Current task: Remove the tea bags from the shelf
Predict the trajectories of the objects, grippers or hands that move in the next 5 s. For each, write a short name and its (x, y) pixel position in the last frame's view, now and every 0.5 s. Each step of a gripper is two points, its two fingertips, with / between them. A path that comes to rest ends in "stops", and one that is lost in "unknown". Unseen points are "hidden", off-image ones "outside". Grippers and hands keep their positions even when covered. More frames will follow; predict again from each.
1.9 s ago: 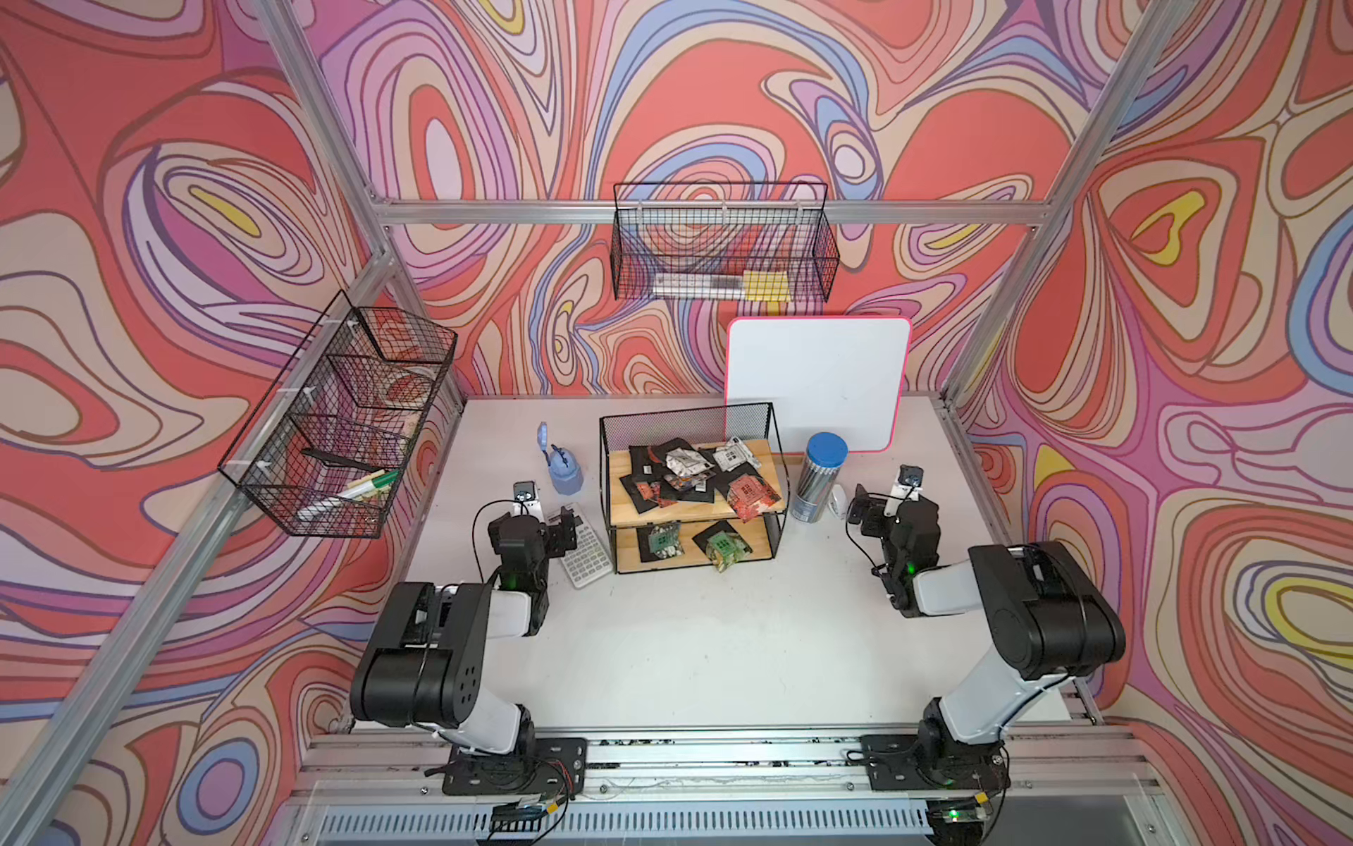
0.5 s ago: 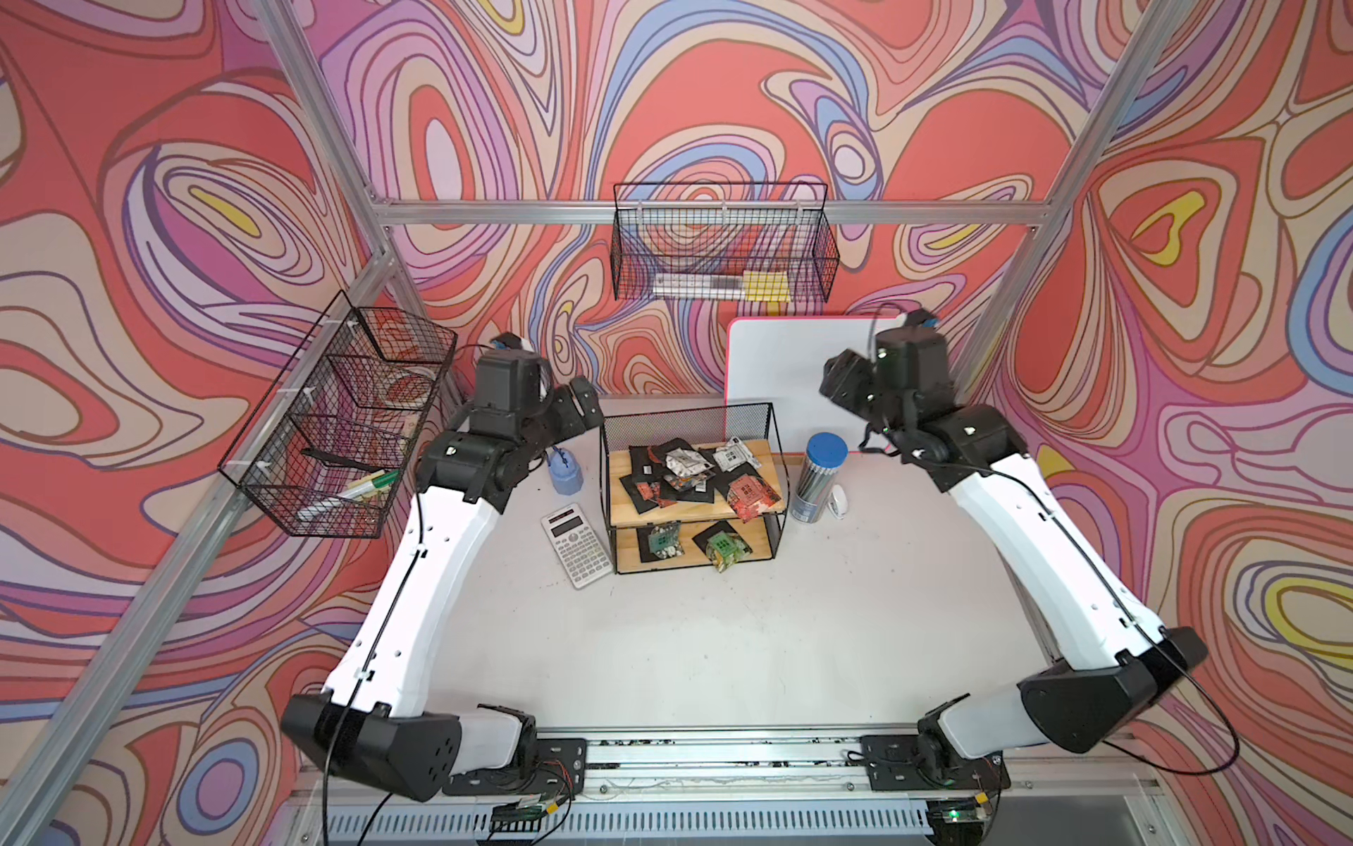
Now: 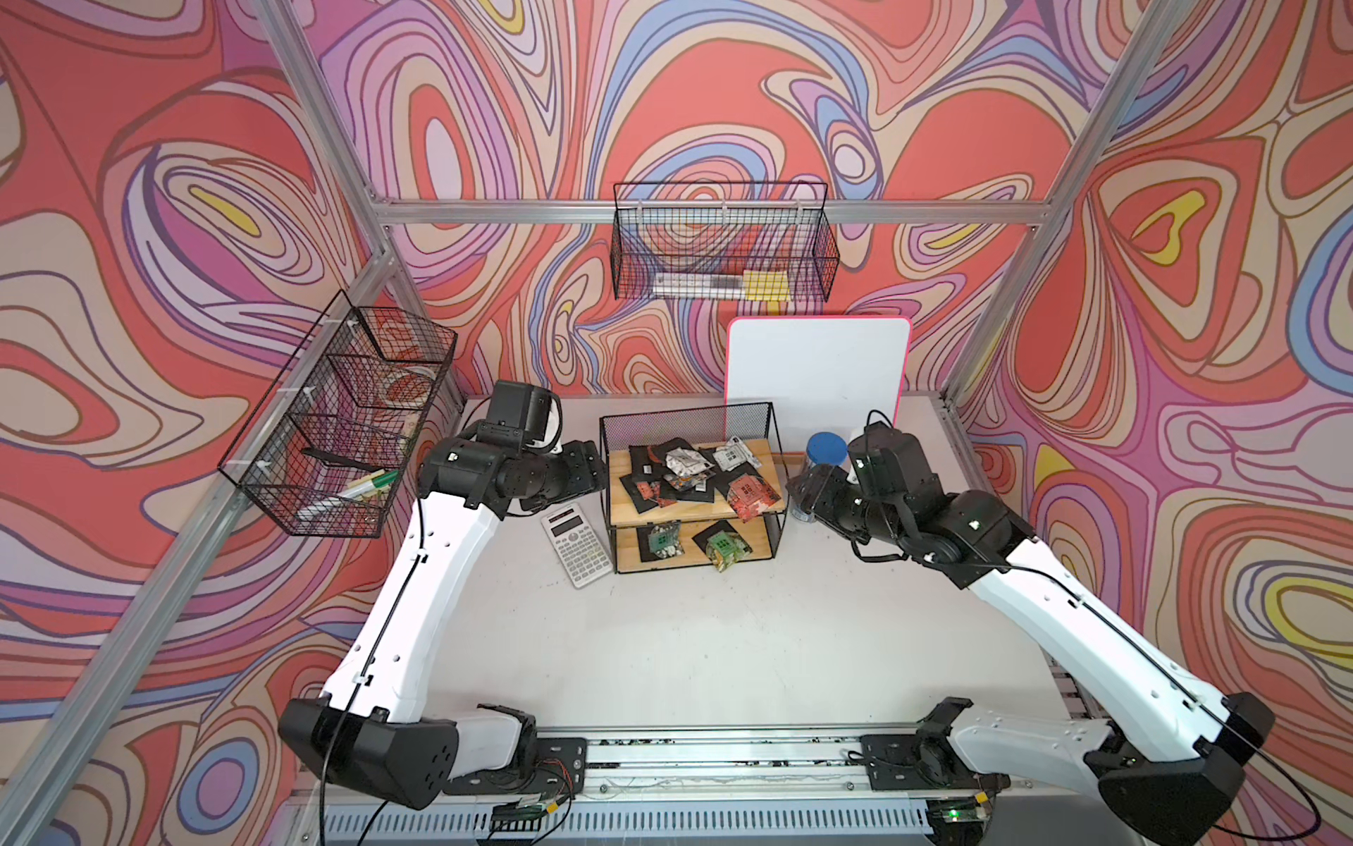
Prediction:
black tea bag with red label: (748, 493) (748, 493) (748, 493) (748, 493) (748, 492) (749, 491) (761, 495) (767, 505) (783, 541) (827, 592) (839, 605)
right gripper: (791, 501)/(797, 478) (774, 533)/(776, 512) (767, 535)/(763, 516) (760, 530)/(756, 511) (754, 523)/(750, 505) (753, 515)/(749, 505) (766, 510)/(762, 501) (775, 517)/(772, 510) (790, 551)/(788, 544) (831, 596)/(829, 590) (848, 624)/(850, 615)

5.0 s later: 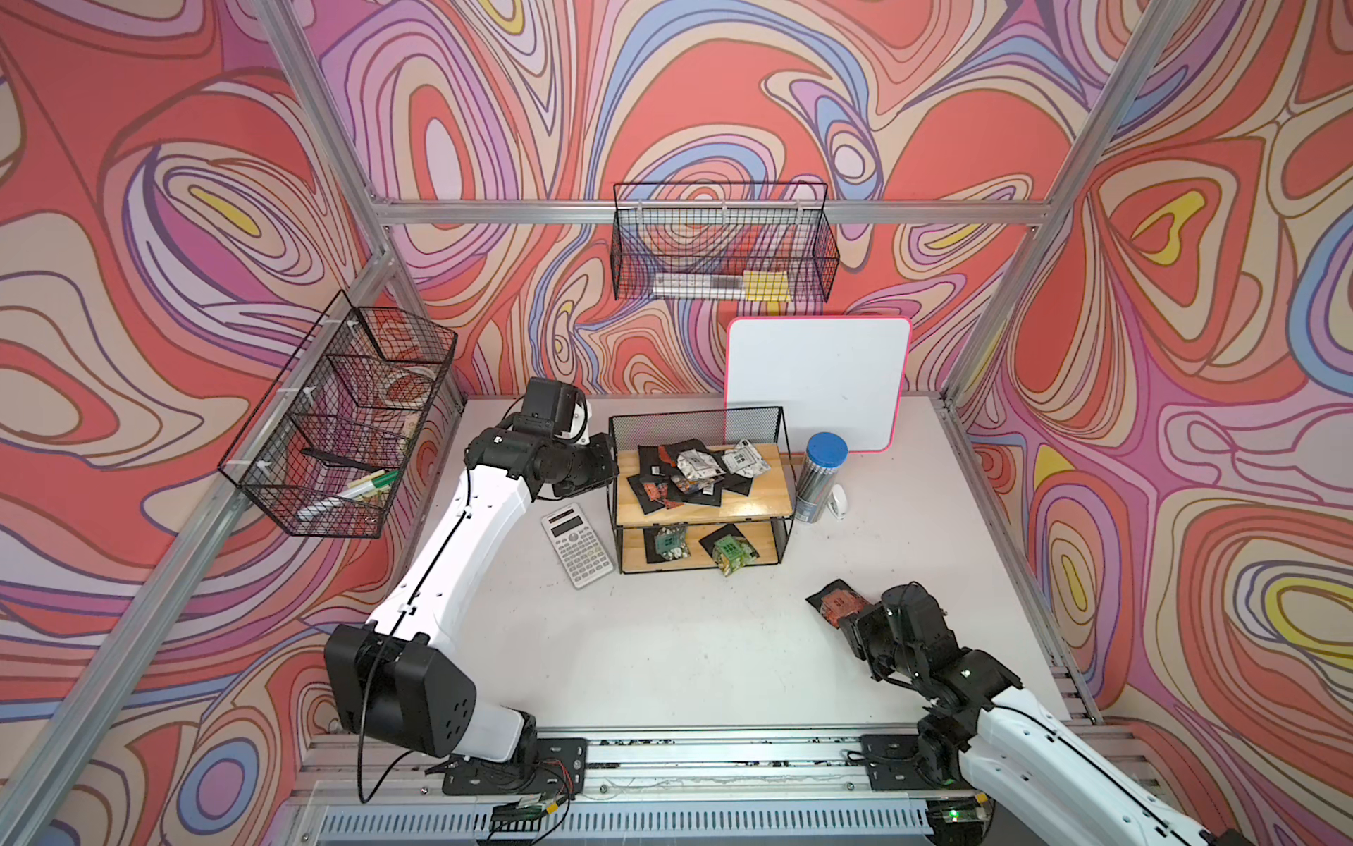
black tea bag with red label: (839, 605) (829, 601) (822, 591) stops
black tea bag with white label: (696, 463) (696, 463) (696, 463) (696, 463) (696, 463) (696, 463) (696, 464) (697, 465) (708, 464) (768, 475) (830, 543)
right gripper: (848, 624)/(850, 615) (837, 620)/(841, 609) (840, 560)/(843, 548) (787, 492)/(790, 479) (700, 449)/(705, 437) (685, 460)/(693, 455) (677, 467)/(685, 465) (679, 465)/(686, 464) (689, 458)/(696, 458) (755, 462)/(761, 460) (827, 531)/(831, 527)

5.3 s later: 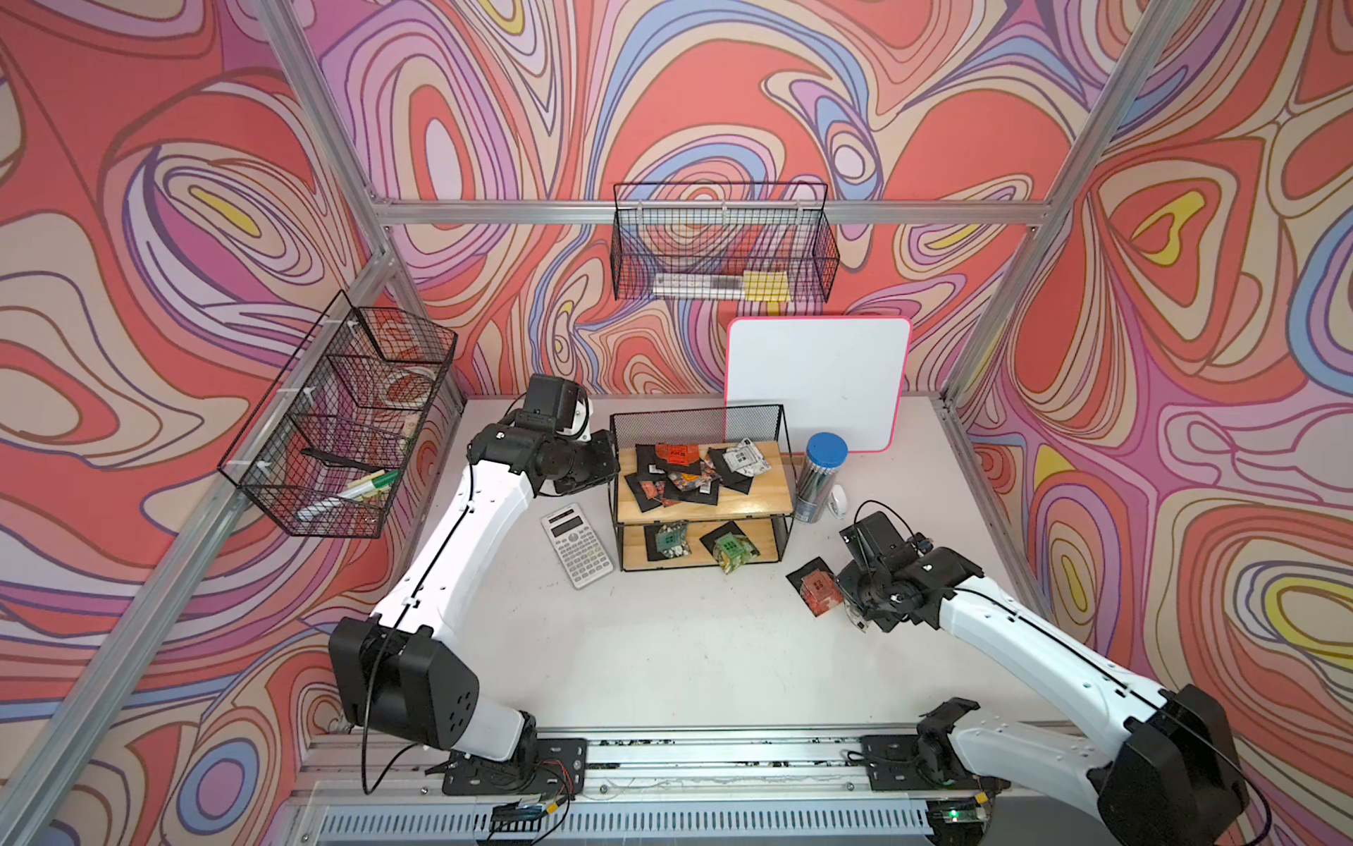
right gripper: (843, 594)/(848, 590) (831, 583)/(838, 576) (818, 501)/(826, 488) (768, 436)/(777, 427) (723, 450)/(737, 450) (712, 461)/(728, 463) (715, 464)/(726, 465) (718, 464)/(724, 464) (729, 446)/(735, 446) (792, 437)/(797, 435) (842, 507)/(846, 502)

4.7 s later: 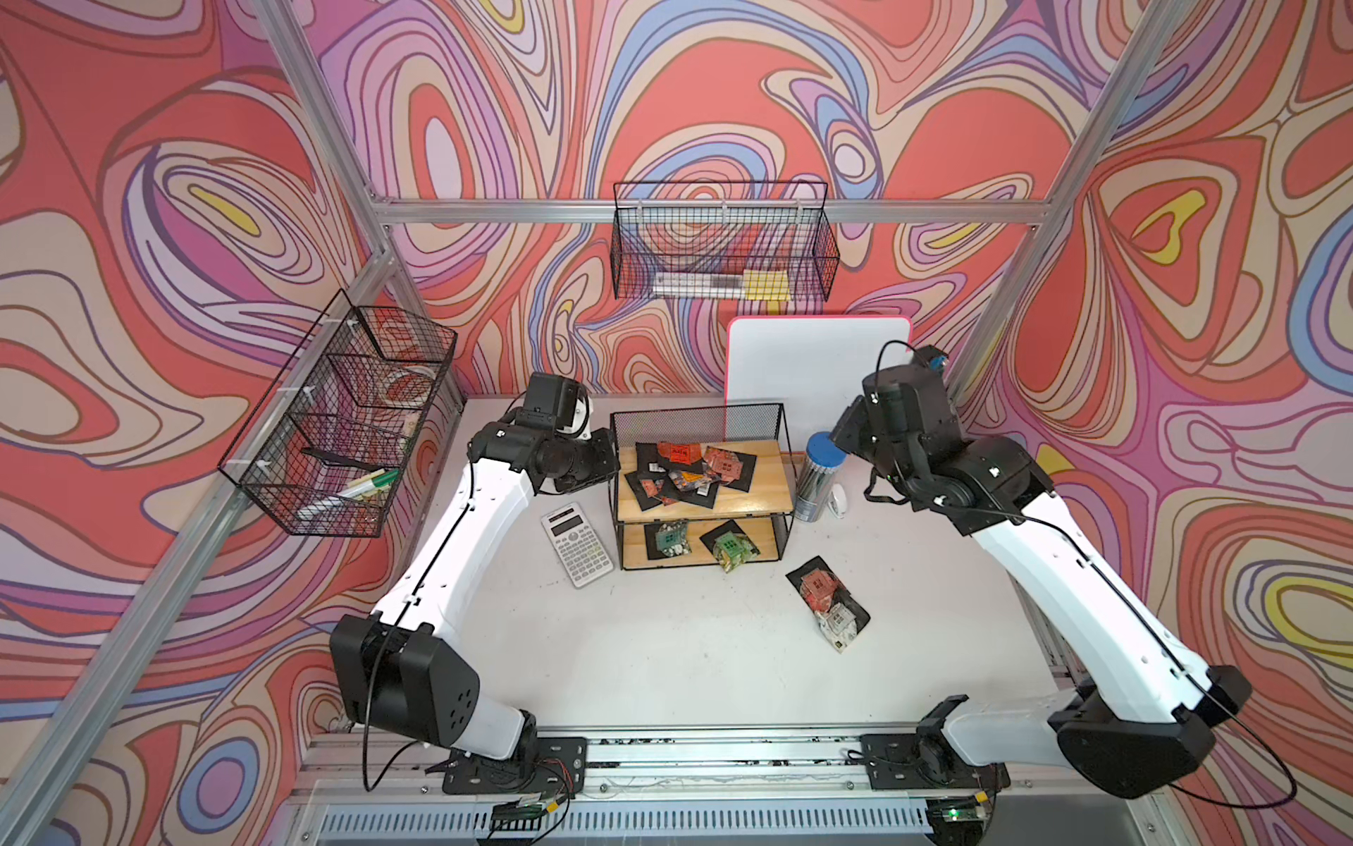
black tea bag with white label: hidden (848, 605) (837, 628) (831, 633) stops
right gripper: (837, 440)/(841, 436) (847, 565)/(851, 561) (833, 607)/(837, 603) (828, 607)/(836, 609) (829, 573)/(840, 584) (828, 484)/(838, 493) (752, 454)/(763, 465) (689, 451)/(702, 457) (661, 457)/(676, 464) (656, 467)/(669, 469) (650, 477)/(663, 475)

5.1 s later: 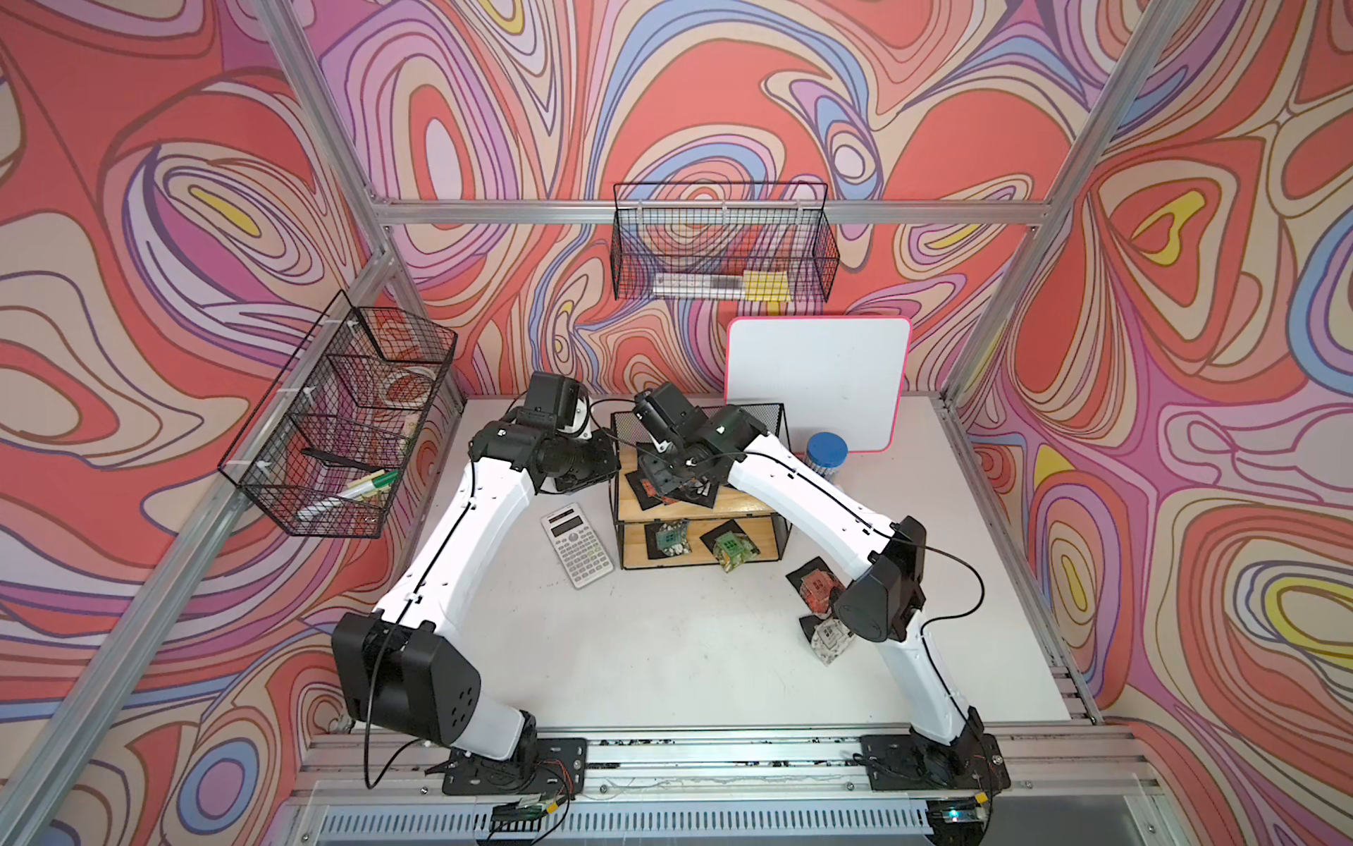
black tea bag with orange-red label: hidden hidden hidden hidden hidden hidden (865, 558) (856, 574) (842, 600) stops
right gripper: (649, 478)/(662, 476) (652, 477)/(660, 474) (653, 473)/(660, 471) (655, 465)/(661, 463) (674, 445)/(681, 444) (732, 455)/(739, 455) (824, 524)/(830, 526) (852, 565)/(858, 567) (838, 588)/(844, 588) (828, 586)/(836, 587) (825, 584)/(842, 591)

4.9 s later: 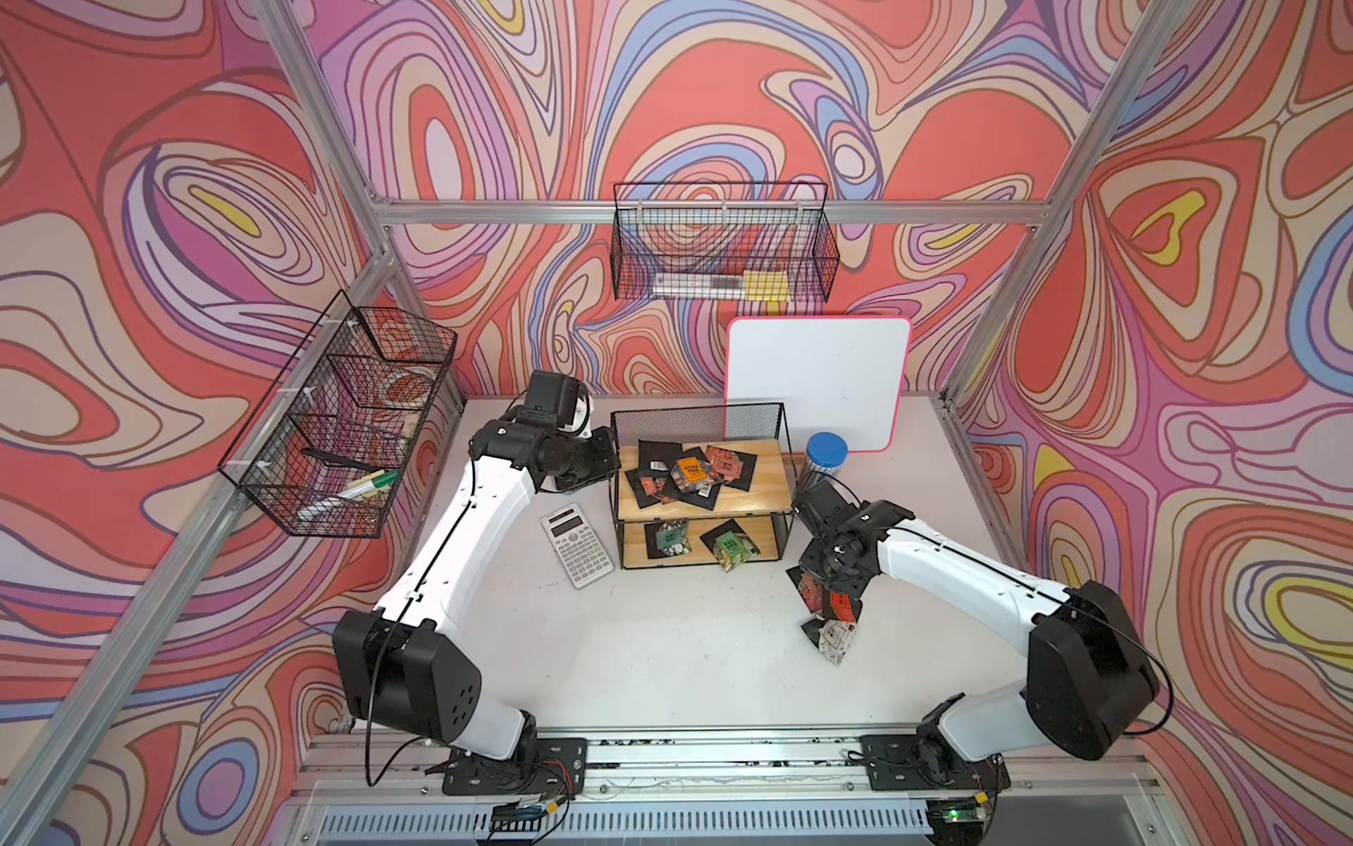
right gripper: (825, 586)/(841, 592) (825, 577)/(846, 586) (758, 520)/(776, 526) (694, 479)/(711, 483) (663, 499)/(681, 501) stops

